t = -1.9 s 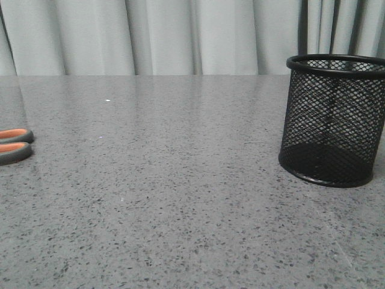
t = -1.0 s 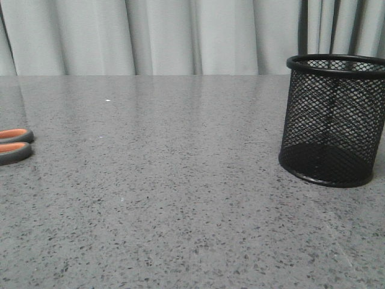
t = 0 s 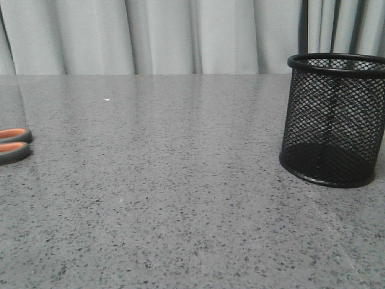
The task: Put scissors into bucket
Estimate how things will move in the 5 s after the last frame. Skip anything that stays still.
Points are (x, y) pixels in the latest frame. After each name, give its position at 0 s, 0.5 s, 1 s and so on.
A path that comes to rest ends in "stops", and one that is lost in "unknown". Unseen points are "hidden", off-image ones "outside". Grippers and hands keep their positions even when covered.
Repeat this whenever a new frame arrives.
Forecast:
scissors with grey and orange handles: (11, 146) (11, 146) (11, 146) (11, 146) (11, 146) (12, 149) (29, 96) hidden hidden hidden hidden

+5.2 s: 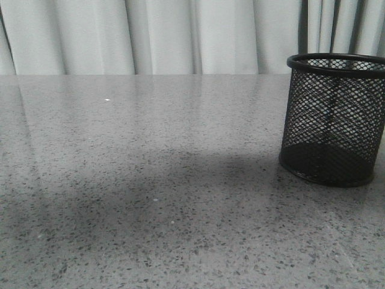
scissors with grey and orange handles: hidden hidden hidden hidden (368, 25) (361, 56) (354, 87) (353, 93) stops

